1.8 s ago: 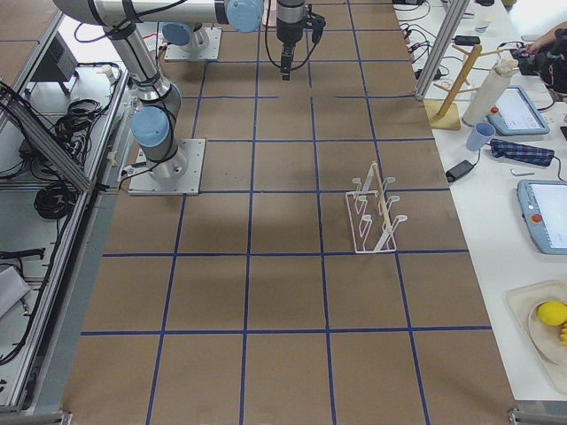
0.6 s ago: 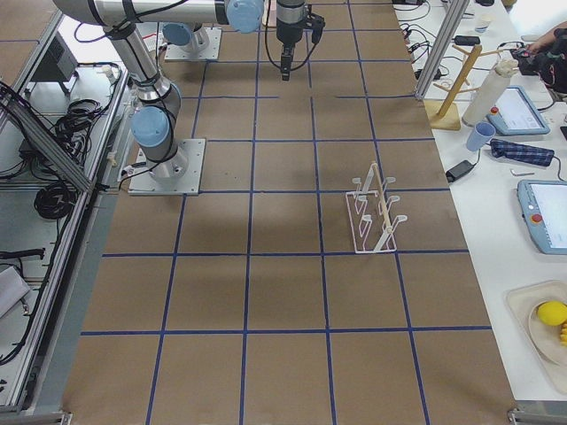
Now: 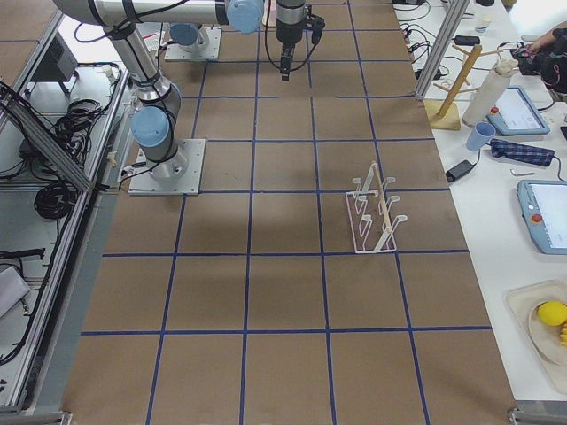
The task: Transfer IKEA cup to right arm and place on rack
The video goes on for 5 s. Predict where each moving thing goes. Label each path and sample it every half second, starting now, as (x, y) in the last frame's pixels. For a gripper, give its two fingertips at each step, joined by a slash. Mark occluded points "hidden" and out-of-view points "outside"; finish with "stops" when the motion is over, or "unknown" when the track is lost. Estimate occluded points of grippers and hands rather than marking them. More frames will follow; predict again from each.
robot's left gripper: outside outside outside outside outside outside outside/(273, 0) outside/(274, 2) outside outside outside
robot's right gripper: (289, 63)/(285, 81) (289, 64)/(285, 81) (289, 64)/(285, 81) (290, 65)/(286, 82) (289, 67)/(286, 84) (290, 67)/(286, 84) (290, 65)/(286, 82) (290, 63)/(286, 81) (291, 63)/(287, 80) (292, 60)/(287, 78) (297, 46)/(293, 68)

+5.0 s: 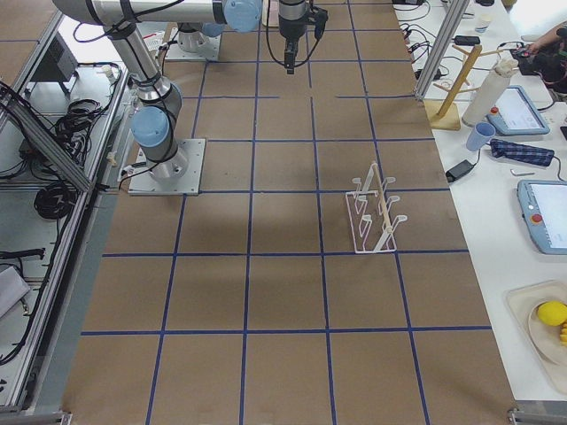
robot's left gripper: outside outside outside outside outside outside outside outside outside outside (305, 2)/outside
robot's right gripper: (297, 44)/(294, 67) outside/(305, 24) outside/(307, 5) outside/(308, 8) outside/(307, 8) outside/(306, 2) outside/(304, 2) outside/(302, 1) outside outside outside

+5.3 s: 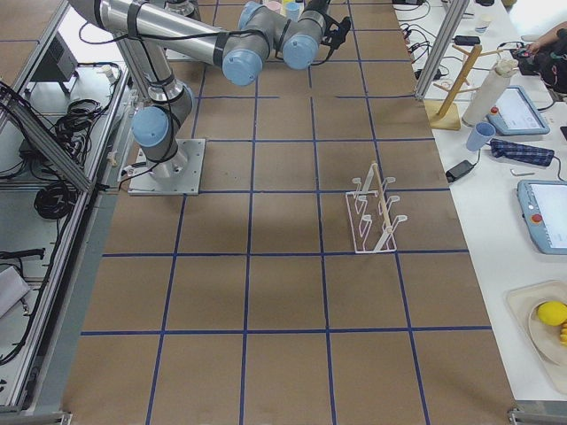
white cup: hidden hidden hidden (308, 103) (322, 130) (337, 146) (350, 158) (357, 166) (357, 171) (357, 176) (356, 179)
robot's left gripper: (302, 1)/outside (290, 6)/outside (288, 6)/(286, 3) outside/(294, 3) outside outside outside outside outside outside outside
robot's right gripper: outside/(323, 4) (338, 10)/(329, 30) (324, 48)/(318, 68) (311, 91)/(313, 109) (326, 117)/(333, 132) (339, 134)/(346, 148) (350, 141)/(358, 156) (356, 151)/(364, 167) (358, 158)/(364, 173) (357, 161)/(363, 177) (355, 165)/(362, 181)

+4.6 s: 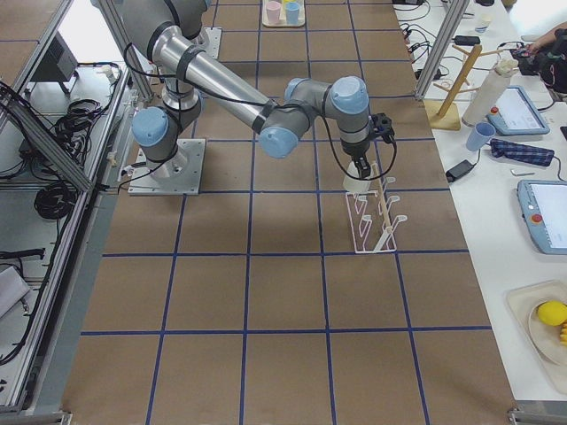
white cup: (357, 177) (355, 180) (353, 185) stops
robot's right gripper: (356, 162)/(363, 178) (355, 166)/(362, 182) (354, 172)/(360, 188) (352, 174)/(358, 190) (351, 172)/(358, 192) (345, 160)/(353, 184) (319, 123)/(321, 147) (303, 83)/(301, 103) (291, 60)/(291, 77) (283, 61)/(281, 80) (281, 61)/(278, 79)

